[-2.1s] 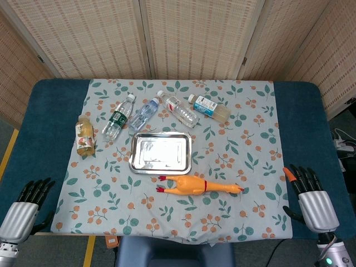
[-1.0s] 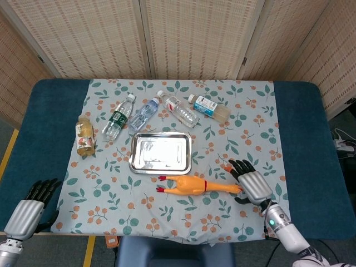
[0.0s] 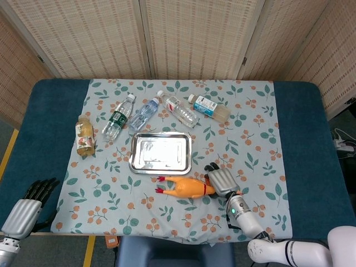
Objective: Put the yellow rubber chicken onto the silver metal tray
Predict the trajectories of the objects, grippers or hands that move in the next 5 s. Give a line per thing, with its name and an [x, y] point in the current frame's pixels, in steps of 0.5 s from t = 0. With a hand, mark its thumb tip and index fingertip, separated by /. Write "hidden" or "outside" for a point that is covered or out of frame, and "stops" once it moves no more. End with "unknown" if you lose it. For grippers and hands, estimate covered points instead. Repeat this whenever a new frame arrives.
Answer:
yellow rubber chicken: [195, 188] [193, 186] [185, 182] [169, 177] [159, 171] [150, 168] [143, 168] [140, 167] [140, 168] [141, 170] [144, 174]
left robot hand: [57, 210]/[60, 181] [56, 210]/[59, 181] [69, 210]/[73, 187] [97, 201]/[104, 173] [114, 183]/[120, 155] [123, 181]/[129, 152] [129, 183]/[134, 153] [130, 180]/[135, 154] [132, 178]/[135, 157] [133, 180]/[135, 161] [135, 190]/[140, 165]
right robot hand: [210, 195]/[205, 177] [209, 190]/[205, 175] [201, 186]/[200, 174] [187, 181]/[185, 169] [175, 176]/[174, 164] [166, 174]/[166, 162] [158, 173]/[157, 162] [154, 174]/[154, 162] [155, 174]/[154, 162] [157, 174]/[157, 163] [159, 174]/[157, 164]

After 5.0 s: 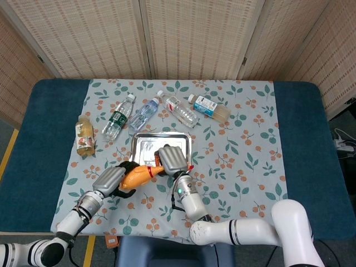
yellow rubber chicken: [144, 174] [142, 174] [141, 172] [142, 171] [143, 172] [150, 166] [162, 151] [157, 150] [165, 144] stops
left robot hand: [135, 190]/[140, 165] [136, 190]/[141, 159] [135, 181]/[139, 162] [136, 180]/[139, 161] [138, 187]/[143, 156] [129, 174]/[134, 139] [106, 172]/[108, 137] [107, 174]/[112, 140] [105, 172]/[110, 140] [106, 174]/[111, 141] [87, 175]/[91, 144]
right robot hand: [159, 174]/[157, 164] [158, 174]/[156, 164] [157, 174]/[156, 163] [158, 173]/[157, 162] [158, 174]/[158, 163] [166, 171]/[166, 159] [177, 159]/[179, 147] [172, 157]/[176, 145] [177, 159]/[176, 131] [176, 153]/[176, 122] [184, 167]/[179, 130]

